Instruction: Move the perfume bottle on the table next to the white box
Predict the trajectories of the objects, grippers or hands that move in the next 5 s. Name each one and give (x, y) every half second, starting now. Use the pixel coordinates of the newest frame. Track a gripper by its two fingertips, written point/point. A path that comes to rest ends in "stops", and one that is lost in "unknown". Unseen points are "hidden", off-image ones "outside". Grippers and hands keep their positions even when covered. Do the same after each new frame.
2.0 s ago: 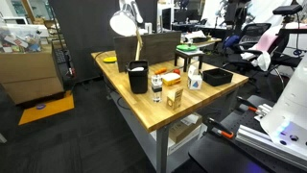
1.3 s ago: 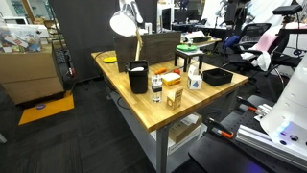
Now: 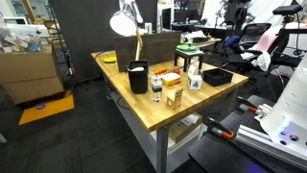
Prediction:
gripper: (236, 35)/(229, 37) (231, 36)/(224, 38) (213, 39)/(206, 43) (211, 39)/(205, 43) (210, 40)/(204, 44) (184, 43)/(180, 46) (177, 44)/(174, 47) (177, 44)/(173, 47) (169, 47)/(160, 49) stops

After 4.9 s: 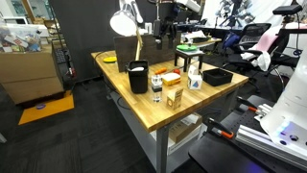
gripper: (169, 48)/(159, 49) (169, 53)/(156, 54) (167, 56)/(153, 57) (167, 57)/(154, 58) (167, 61)/(154, 64) (164, 67)/(151, 70) (165, 71)/(151, 74) (164, 75)/(150, 79) (162, 77)/(149, 81) (161, 79)/(151, 82) (160, 79)/(153, 81)

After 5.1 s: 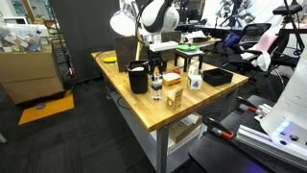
clear glass perfume bottle: (157, 87) (157, 77) (166, 69) (173, 71) (180, 74) (187, 76) (188, 73) (189, 68) (191, 64) (197, 59) (196, 56)
gripper: (160, 78)/(153, 81) (161, 70)/(154, 71) (170, 62)/(163, 63) (178, 62)/(170, 62) (188, 67)/(180, 68) (192, 69)/(183, 69) (192, 70)/(183, 69) (192, 68)/(184, 67) (197, 57)/(188, 56) (202, 52)/(194, 51) (201, 50)/(193, 49)

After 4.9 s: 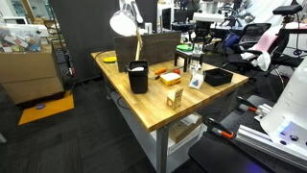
clear glass perfume bottle: (196, 57) (197, 46) (202, 47) (202, 47) (201, 52) (197, 57) (193, 60) (191, 63) (191, 69) (191, 72) (191, 72)
gripper: (201, 51)/(193, 50) (202, 41)/(194, 40) (207, 43)/(199, 42) (207, 43)/(199, 42) (209, 45)/(201, 44) (202, 48)/(195, 47) (198, 54)/(191, 53) (196, 59)/(189, 58) (196, 62)/(189, 61) (199, 60)/(187, 59) (200, 52)/(187, 49)

